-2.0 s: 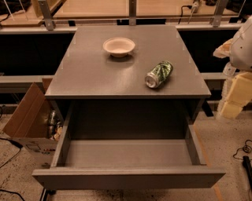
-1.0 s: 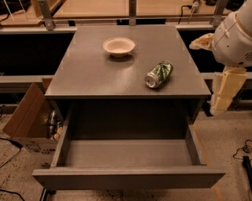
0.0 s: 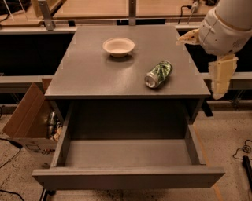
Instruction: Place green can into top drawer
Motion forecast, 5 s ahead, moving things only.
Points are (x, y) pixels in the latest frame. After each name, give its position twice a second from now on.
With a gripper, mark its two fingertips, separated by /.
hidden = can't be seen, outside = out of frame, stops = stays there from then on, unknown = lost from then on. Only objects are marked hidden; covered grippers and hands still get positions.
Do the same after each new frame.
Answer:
robot gripper with yellow fingers: (176, 43)/(216, 98) (159, 41)/(207, 81) (146, 54)/(198, 80) (144, 67)/(193, 86) (142, 69)/(183, 86) (145, 74)/(173, 90) (143, 75)/(169, 90) (140, 75)/(165, 90) (139, 75)/(168, 92) (140, 76)/(162, 90) (140, 79)/(160, 90)

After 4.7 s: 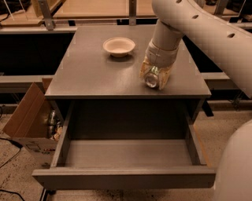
green can: (156, 73) (155, 74) (157, 76) (161, 82) (165, 89) (153, 110) (147, 123) (143, 129) (140, 131) (136, 134) (133, 136)
robot gripper with yellow fingers: (140, 77)/(161, 90) (140, 79)/(160, 91) (140, 80)/(162, 94) (144, 86)/(166, 103) (150, 93)/(171, 111) (140, 116)/(160, 131) (134, 131)/(155, 144) (132, 137)/(152, 149) (128, 139)/(148, 149) (125, 142)/(144, 150) (123, 143)/(141, 151)

